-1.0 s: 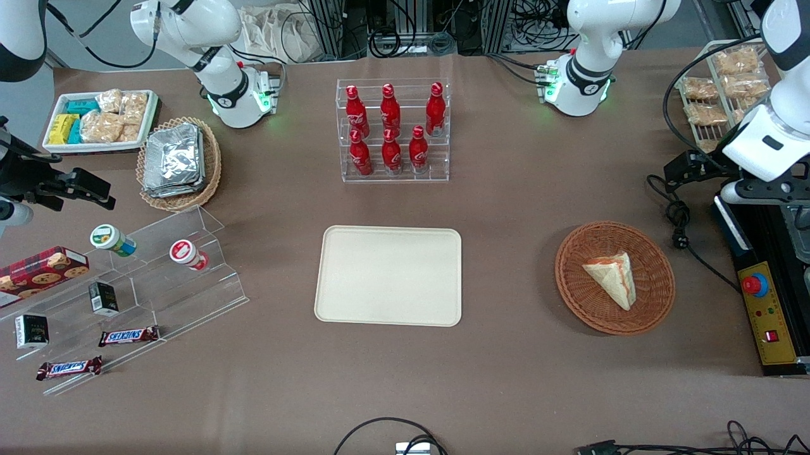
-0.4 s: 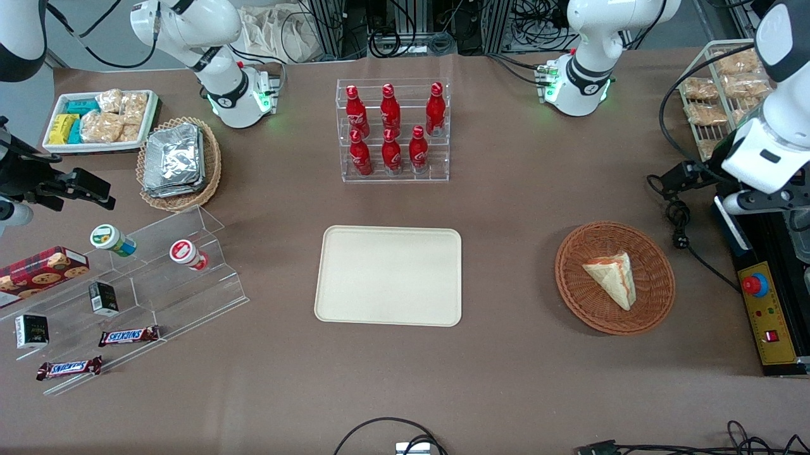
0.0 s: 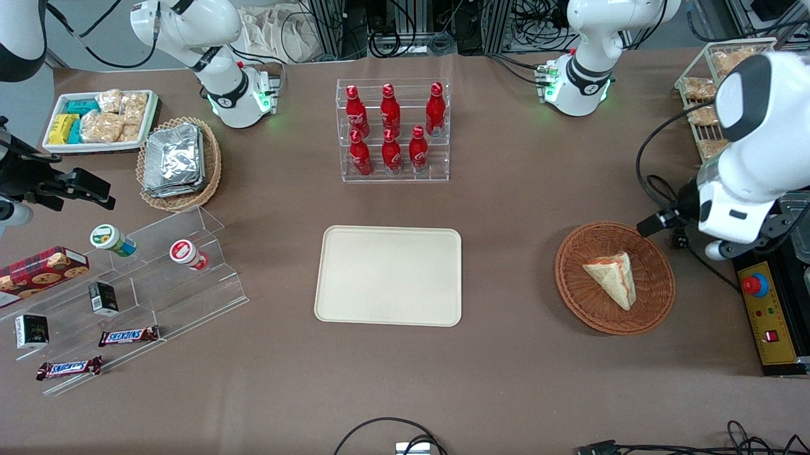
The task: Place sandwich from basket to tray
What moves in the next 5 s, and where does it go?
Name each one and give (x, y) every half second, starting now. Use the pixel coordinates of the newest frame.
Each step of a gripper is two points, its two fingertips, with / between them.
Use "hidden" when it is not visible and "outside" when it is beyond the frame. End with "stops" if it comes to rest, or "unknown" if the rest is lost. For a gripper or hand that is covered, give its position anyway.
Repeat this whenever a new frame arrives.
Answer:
triangular sandwich: (614, 278) (614, 278) (614, 278) (614, 278) (614, 280) (626, 277) (636, 259) (606, 242) (546, 242) (485, 256) (449, 273)
gripper: (642, 231)/(681, 213) (615, 257)/(644, 236) (603, 269)/(628, 249) (595, 277)/(619, 258) (605, 275)/(616, 265) (618, 271)/(624, 265) (633, 247)/(638, 243) (608, 225)/(615, 222) (533, 202)/(541, 201) (464, 222)/(471, 222) (447, 251)/(454, 250)

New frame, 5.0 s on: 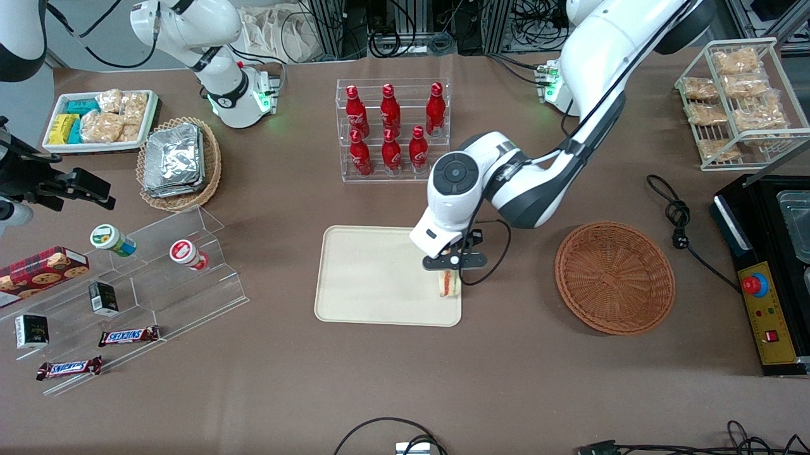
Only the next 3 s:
gripper: (446, 251)/(452, 251) (436, 258)/(442, 258) (436, 265)/(443, 265) (422, 265)/(452, 265) (432, 271)/(470, 269) (496, 267)/(540, 262) (556, 239)/(603, 237)

